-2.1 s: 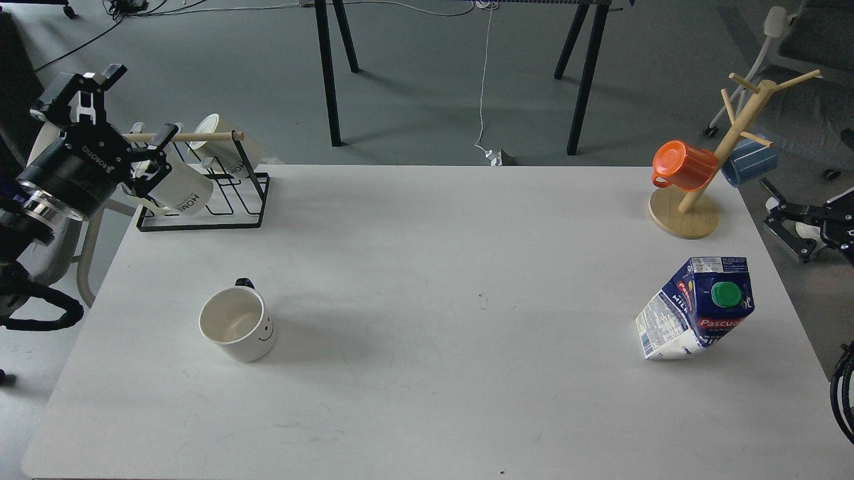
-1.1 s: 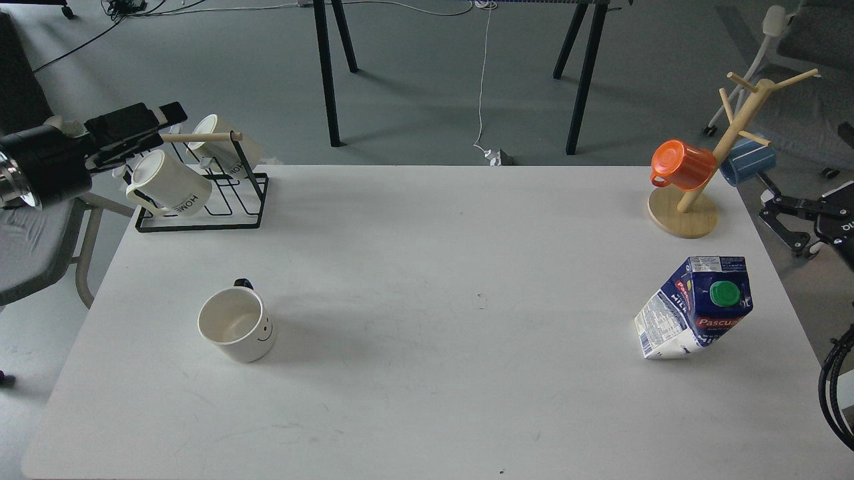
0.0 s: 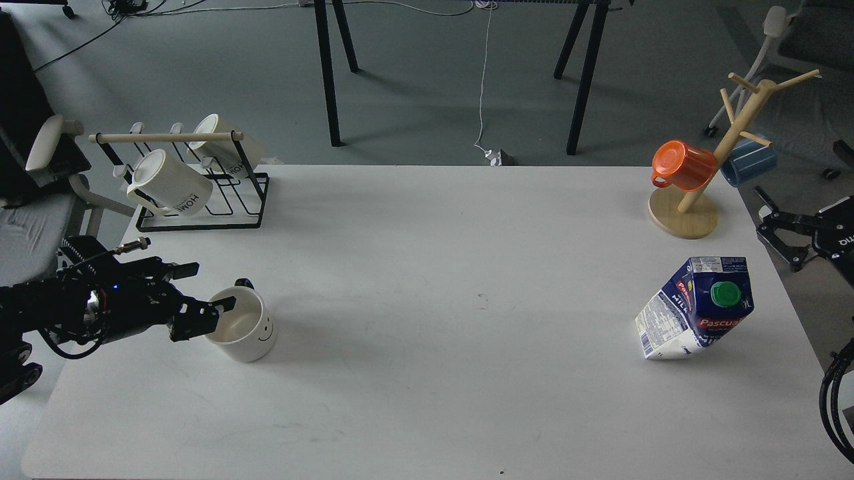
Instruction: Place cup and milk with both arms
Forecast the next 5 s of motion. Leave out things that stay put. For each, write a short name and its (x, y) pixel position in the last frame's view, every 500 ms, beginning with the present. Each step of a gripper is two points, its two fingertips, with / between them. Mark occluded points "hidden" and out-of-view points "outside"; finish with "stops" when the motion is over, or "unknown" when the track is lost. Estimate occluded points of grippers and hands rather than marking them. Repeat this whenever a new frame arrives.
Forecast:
white mug with black handle: (237, 323) (237, 323) (241, 319) (276, 278) (335, 247) (418, 311) (422, 330) (413, 335) stops
robot's left gripper: (229, 297)/(194, 266) (234, 308)/(210, 289) (230, 290)/(230, 290) (218, 268)/(218, 268) (354, 219)/(354, 219) (411, 281)/(410, 280) (418, 302)/(415, 297) (409, 310)/(403, 299) (416, 304)/(395, 279) (309, 95)/(304, 123) outside/(75, 32)
robot's right gripper: (831, 146)/(757, 188) (832, 150)/(758, 191) (831, 157)/(758, 198) (832, 159)/(759, 200) outside/(802, 193) outside/(807, 211) outside/(806, 212) outside/(807, 214) outside/(806, 217) outside outside

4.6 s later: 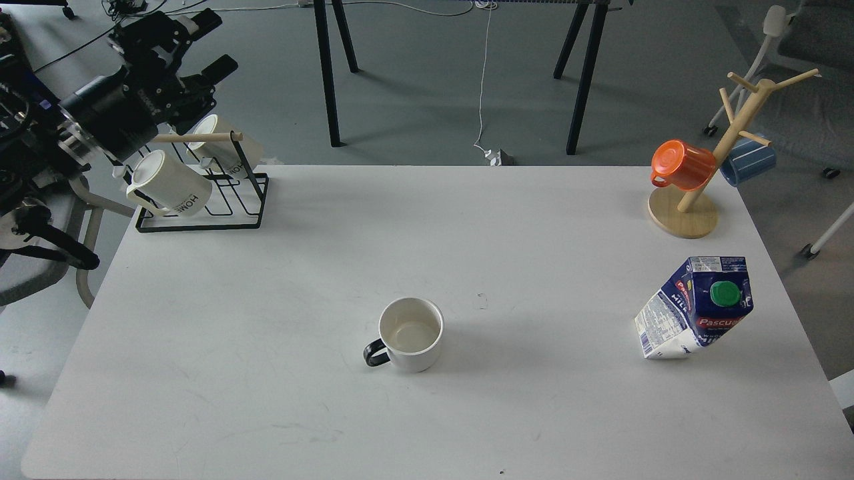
blue and white milk carton: (694, 308) (694, 308) (693, 308) (691, 307) (690, 307) (690, 306) (681, 303) (642, 290) (560, 283) (506, 293) (492, 305)
robot's left gripper: (215, 20)/(232, 63) outside/(60, 45) (4, 11)/(67, 57) (14, 18)/(75, 64) (13, 28)/(74, 74) (17, 32)/(78, 78) (20, 36)/(80, 82) (22, 47)/(81, 92) (32, 52)/(89, 96) stops
robot's right gripper: outside outside (775, 382)/(719, 401) (725, 337)/(671, 358) (728, 340)/(673, 356) (716, 332)/(663, 343) (687, 326)/(666, 329) (659, 309)/(645, 312) (566, 302)/(552, 307) (511, 309)/(496, 316) (507, 323)/(486, 333)

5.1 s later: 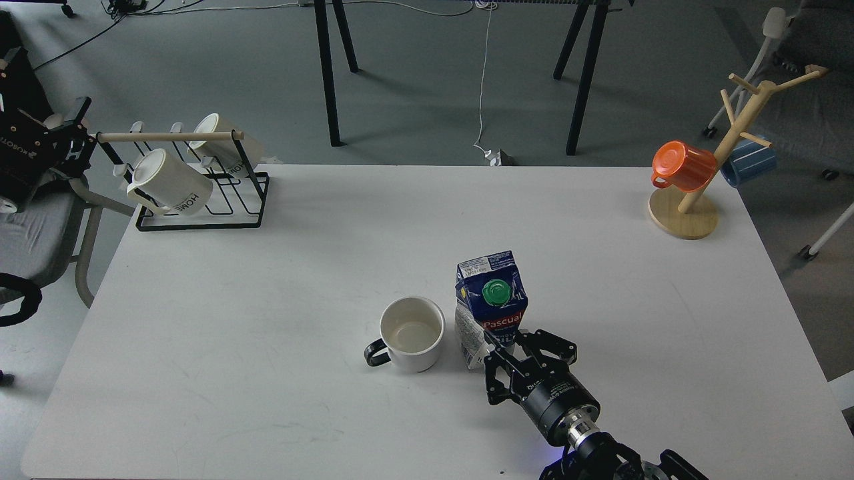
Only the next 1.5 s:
robot's right gripper: (513, 322)/(481, 339) (525, 321)/(474, 347) (533, 333)/(481, 359) (554, 354)/(500, 383)

